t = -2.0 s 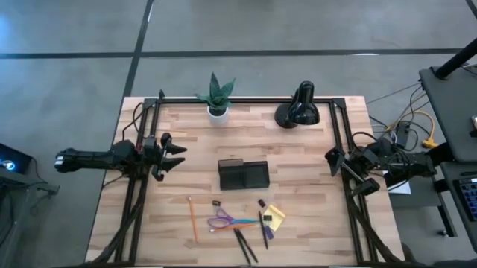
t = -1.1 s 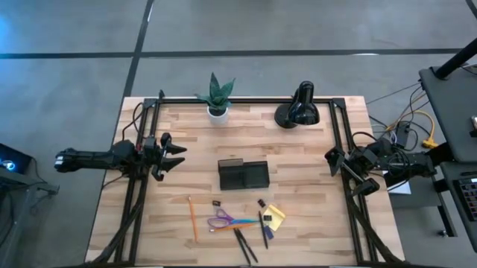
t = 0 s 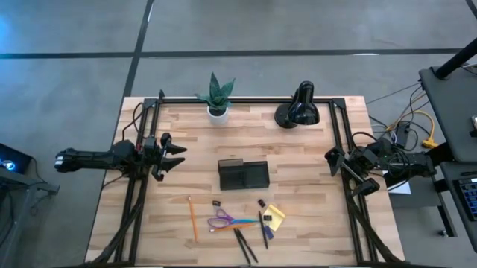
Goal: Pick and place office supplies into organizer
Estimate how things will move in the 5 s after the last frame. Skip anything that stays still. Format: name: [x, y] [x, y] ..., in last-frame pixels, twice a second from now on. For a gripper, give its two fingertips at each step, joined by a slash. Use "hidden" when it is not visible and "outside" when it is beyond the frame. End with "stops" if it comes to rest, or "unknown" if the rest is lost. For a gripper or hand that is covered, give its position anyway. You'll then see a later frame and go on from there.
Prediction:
robot's right gripper: [352, 195]/[332, 176] [352, 195]/[332, 176] [352, 195]/[332, 176] [352, 195]/[332, 176] [352, 195]/[332, 176] [352, 195]/[332, 176] [352, 195]/[332, 176] [352, 195]/[332, 176] [352, 195]/[332, 176] [341, 171]/[324, 151] [301, 161]/[294, 150]

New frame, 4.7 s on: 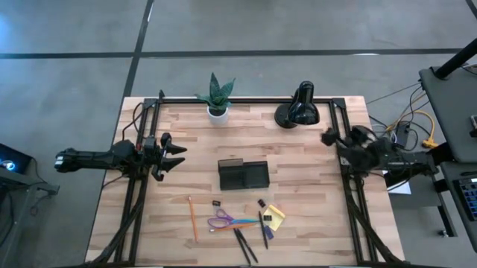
robot's right gripper: [334, 147]/[318, 135] [293, 174]/[294, 163] [284, 192]/[287, 179] [276, 205]/[282, 191] [272, 213]/[278, 198] [265, 211]/[275, 200] [260, 211]/[271, 201] [262, 207]/[269, 200] [267, 207]/[270, 204] [261, 205]/[261, 200] [262, 200]/[265, 196]

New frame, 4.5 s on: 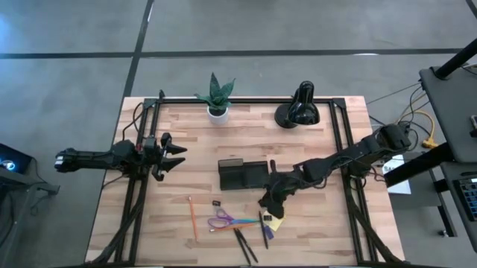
black binder clip: [262, 203] hidden hidden hidden hidden hidden hidden [259, 189] hidden hidden hidden
robot's right gripper: [261, 205]/[261, 200] [262, 200]/[265, 196] [265, 198]/[272, 193] [260, 204]/[267, 200] [258, 203]/[264, 199] [260, 203]/[264, 201] [261, 199]/[261, 199] [257, 174]/[257, 174] [239, 177]/[239, 176] [230, 183]/[230, 183] [229, 186]/[232, 182]

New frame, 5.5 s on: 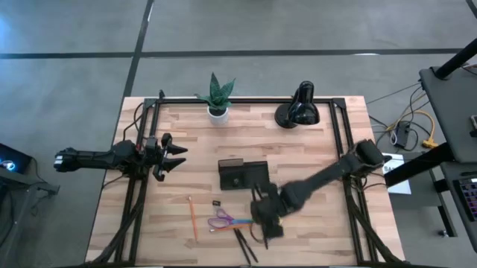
robot's right gripper: [263, 218]/[263, 211] [268, 223]/[268, 216] [269, 225]/[269, 218] [271, 224]/[271, 217] [270, 224]/[270, 217] [268, 220]/[268, 216] [265, 213]/[265, 213] [252, 194]/[252, 194] [234, 182]/[234, 182] [229, 178]/[229, 178] [226, 186]/[230, 182]

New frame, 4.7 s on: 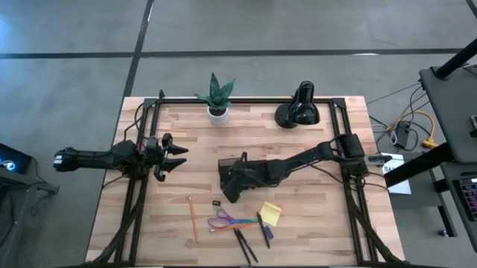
black binder clip: [216, 203] [216, 203] [216, 203] [216, 203] [216, 203] [216, 203] [216, 203] [216, 203] [216, 203] [215, 205] [220, 190]
robot's left gripper: [189, 152]/[188, 160] [189, 152]/[188, 160] [189, 152]/[188, 160] [189, 152]/[188, 160] [170, 137]/[164, 142] [171, 126]/[170, 134] [191, 173]/[189, 181] [209, 190]/[208, 199] [218, 198]/[217, 206] [215, 205]/[215, 208] [218, 197]/[218, 197]
robot's right gripper: [229, 182]/[230, 181] [226, 190]/[229, 183] [222, 201]/[221, 192] [219, 207]/[220, 199] [239, 183]/[241, 177] [264, 173]/[267, 168] [276, 178]/[280, 173] [287, 172]/[291, 168] [294, 169]/[298, 165] stops

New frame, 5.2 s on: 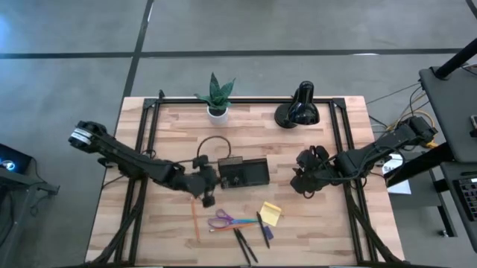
robot's left gripper: [224, 179]/[224, 179] [231, 177]/[231, 177] [218, 185]/[220, 189] [202, 190]/[202, 196] [196, 190]/[195, 196] [194, 192]/[193, 198] [194, 191]/[194, 197] [194, 191]/[193, 197] [193, 190]/[193, 196] [194, 188]/[194, 194] [195, 187]/[196, 192]
robot's right gripper: [293, 169]/[296, 164] [292, 168]/[296, 163] [291, 196]/[290, 190] [278, 224]/[278, 218] [271, 247]/[274, 241] [276, 238]/[279, 233] [267, 233]/[271, 229] [264, 229]/[270, 227] [258, 229]/[264, 227] [260, 233]/[260, 227] [263, 233]/[260, 228]

